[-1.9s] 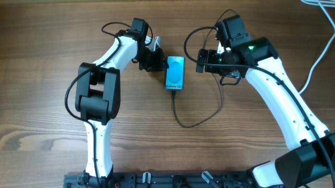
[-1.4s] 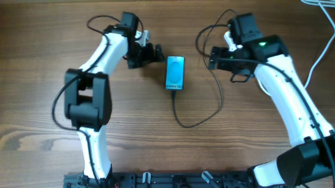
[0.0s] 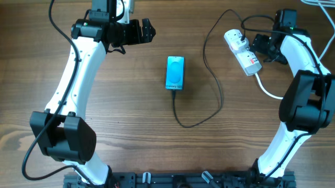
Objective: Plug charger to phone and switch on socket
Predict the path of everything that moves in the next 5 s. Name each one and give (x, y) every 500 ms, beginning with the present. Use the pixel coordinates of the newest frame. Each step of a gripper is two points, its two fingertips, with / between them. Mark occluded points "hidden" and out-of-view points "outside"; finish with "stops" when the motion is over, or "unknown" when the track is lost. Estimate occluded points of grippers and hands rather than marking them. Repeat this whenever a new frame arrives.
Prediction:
robot's right gripper: (255, 49)/(278, 57) (254, 43)/(276, 52) (251, 47)/(272, 56) (248, 48)/(269, 58) (248, 50)/(268, 61) (255, 53)/(282, 65) (246, 90)/(268, 109) (239, 71)/(264, 80) (237, 101)/(269, 90) (238, 96)/(269, 90) (245, 95)/(274, 95)

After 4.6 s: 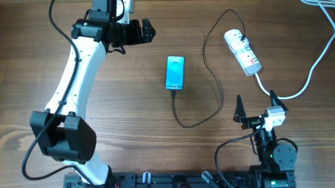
robot's left gripper: (131, 37)/(154, 33) (131, 37)/(154, 33) (131, 37)/(154, 33) (131, 37)/(154, 33) (122, 49)/(147, 46) (95, 66)/(124, 63) (90, 83)/(118, 82) (84, 95)/(113, 94) (84, 96)/(113, 96) (74, 97)/(104, 93) (79, 97)/(108, 94)

